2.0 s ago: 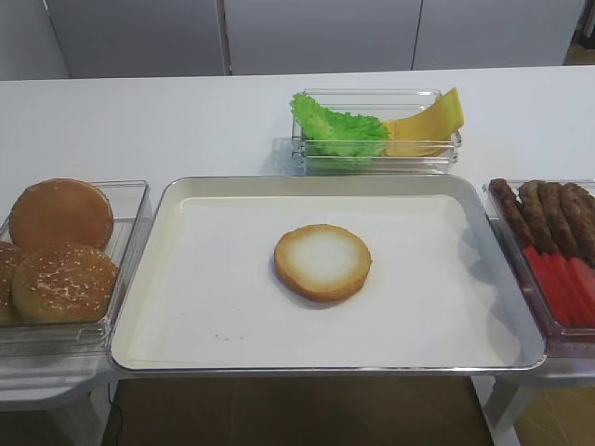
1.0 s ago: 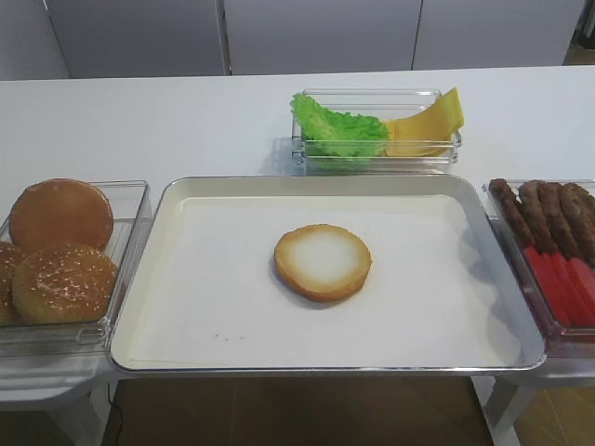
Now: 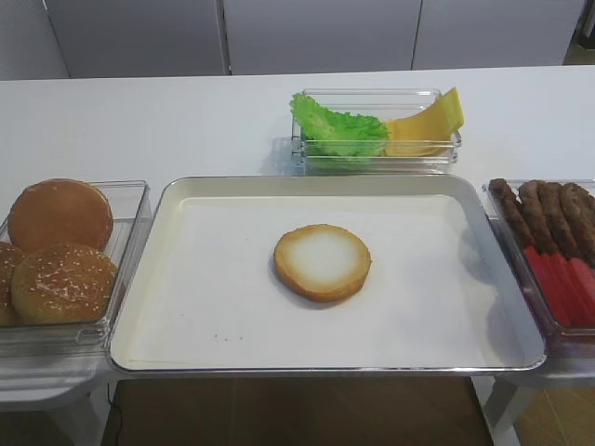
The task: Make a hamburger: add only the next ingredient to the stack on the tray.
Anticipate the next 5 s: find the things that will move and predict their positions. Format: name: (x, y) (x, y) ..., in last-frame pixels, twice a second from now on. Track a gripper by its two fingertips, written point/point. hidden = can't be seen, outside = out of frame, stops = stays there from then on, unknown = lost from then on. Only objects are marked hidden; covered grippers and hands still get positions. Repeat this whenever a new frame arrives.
green lettuce leaf: (338, 127) (338, 127) (338, 127) (338, 127) (339, 128) (340, 128) (341, 129) (336, 123) (321, 106) (327, 100) (343, 94)
robot's right gripper: outside (591, 71)/outside (404, 4)/(445, 9) (296, 65)/(330, 66) (284, 96)/(319, 97) (290, 112)/(314, 112) (300, 113)/(301, 113) (300, 95)/(300, 95) (307, 63)/(307, 63) (319, 51)/(319, 51) (336, 36)/(336, 36)

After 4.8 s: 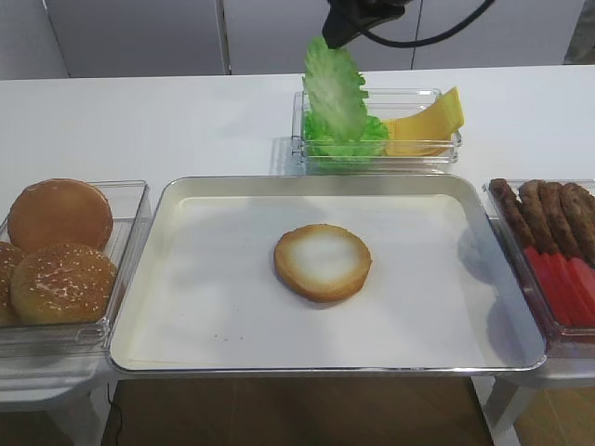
green lettuce leaf: (336, 90) (358, 103) (381, 177) (376, 191) (358, 205) (355, 211) (352, 226) (347, 243) (344, 255) stops
robot's right gripper: (328, 40)/(328, 40) (350, 45)/(350, 45) (372, 123)/(372, 123) (368, 146)/(368, 146) (354, 159)/(354, 159) (342, 173)/(342, 173) (334, 176)/(334, 176) (332, 175)/(335, 175) (391, 160)/(431, 150) (566, 126)/outside outside

